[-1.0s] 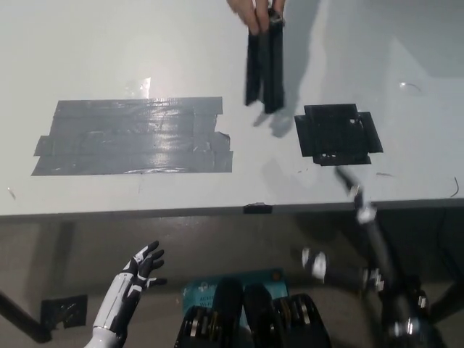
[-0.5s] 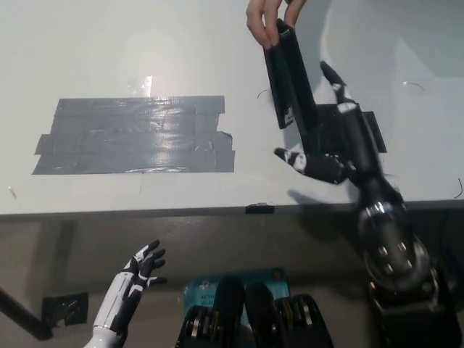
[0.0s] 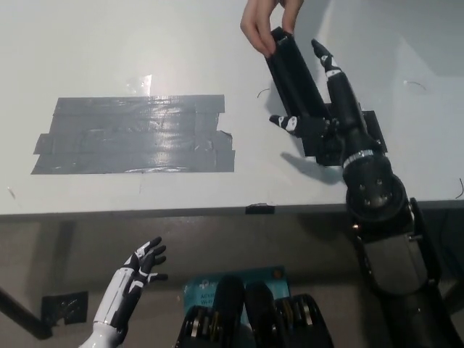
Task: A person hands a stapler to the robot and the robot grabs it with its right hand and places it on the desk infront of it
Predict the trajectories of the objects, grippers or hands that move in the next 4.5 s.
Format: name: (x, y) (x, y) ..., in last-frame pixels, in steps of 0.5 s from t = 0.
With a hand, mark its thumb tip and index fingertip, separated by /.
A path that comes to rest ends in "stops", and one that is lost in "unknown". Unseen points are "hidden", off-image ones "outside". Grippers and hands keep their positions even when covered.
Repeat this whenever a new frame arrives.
black stapler: (297, 81) (295, 88) (296, 102) (295, 126) (286, 142) (266, 152) (261, 155) stops
left robot hand: (167, 277)/(161, 238) (167, 270)/(160, 232) (168, 269)/(162, 230) (169, 271)/(164, 232) (170, 268)/(166, 230) (170, 268)/(167, 230) (172, 273)/(172, 239) (169, 272)/(167, 237) (163, 272)/(156, 238) (160, 281)/(155, 249)
right robot hand: (270, 118)/(312, 40) (265, 96)/(302, 51) (267, 93)/(297, 61) (268, 116)/(293, 83) (261, 134)/(281, 101) (249, 157)/(269, 100) (247, 110)/(277, 26) (283, 94)/(344, 3) (313, 212)/(367, 99) (306, 311)/(342, 235)
human hand: (288, 33)/(273, 52) (289, 37)/(275, 53) (293, 17)/(274, 34) outside outside outside outside outside outside outside

